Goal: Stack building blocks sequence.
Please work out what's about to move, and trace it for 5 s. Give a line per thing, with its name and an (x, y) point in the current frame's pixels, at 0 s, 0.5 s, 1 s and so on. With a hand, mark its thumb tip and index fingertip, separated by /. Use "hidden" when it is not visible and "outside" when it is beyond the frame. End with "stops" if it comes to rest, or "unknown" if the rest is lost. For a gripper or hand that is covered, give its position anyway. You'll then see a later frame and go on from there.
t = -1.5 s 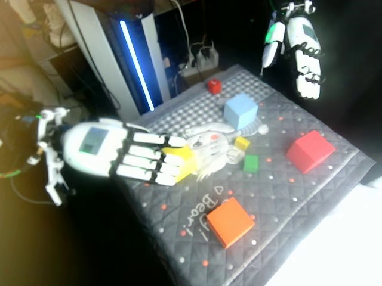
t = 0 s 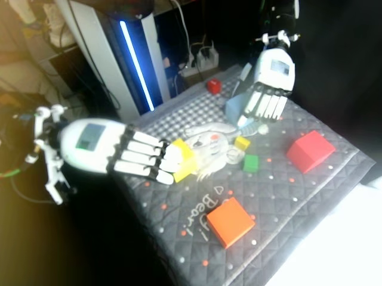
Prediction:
light blue cube: (241, 111) (299, 101) (315, 110) (322, 125) (325, 134) stops
large yellow cube: (180, 160) (180, 160) (180, 160) (180, 160) (180, 160) (180, 160) (180, 160) (180, 160) (181, 158) (211, 174) (239, 194)
left robot hand: (146, 137)/(180, 151) (146, 138)/(181, 152) (148, 139)/(182, 153) (150, 139)/(183, 153) (152, 139)/(184, 154) (152, 139)/(184, 154) (160, 130)/(196, 139) (167, 133)/(215, 137) (171, 143)/(204, 151) (198, 158)/(240, 178) (223, 177)/(277, 207)
right robot hand: (232, 97)/(240, 126) (280, 89)/(314, 109) (295, 99)/(335, 120) (301, 113)/(342, 139) (301, 122)/(351, 152) (292, 122)/(365, 157) (257, 82)/(329, 98) (241, 66)/(300, 67) (244, 68)/(303, 67) (244, 68)/(302, 71) (242, 69)/(299, 75)

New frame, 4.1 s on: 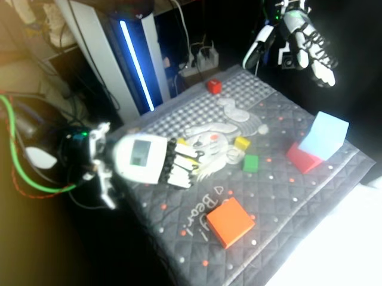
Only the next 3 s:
large yellow cube: (181, 158) (218, 178) (238, 198) (235, 210) (238, 211) stops
left robot hand: (172, 145)/(202, 154) (205, 162)/(250, 184) (222, 182)/(276, 212) (219, 197)/(272, 226) (219, 194)/(279, 223) (210, 172)/(285, 189) (200, 143)/(278, 147)
right robot hand: (245, 68)/(304, 67) (244, 68)/(301, 72) (242, 69)/(298, 76) (240, 68)/(296, 78) (240, 68)/(295, 79) (241, 68)/(295, 79) (242, 68)/(297, 76)

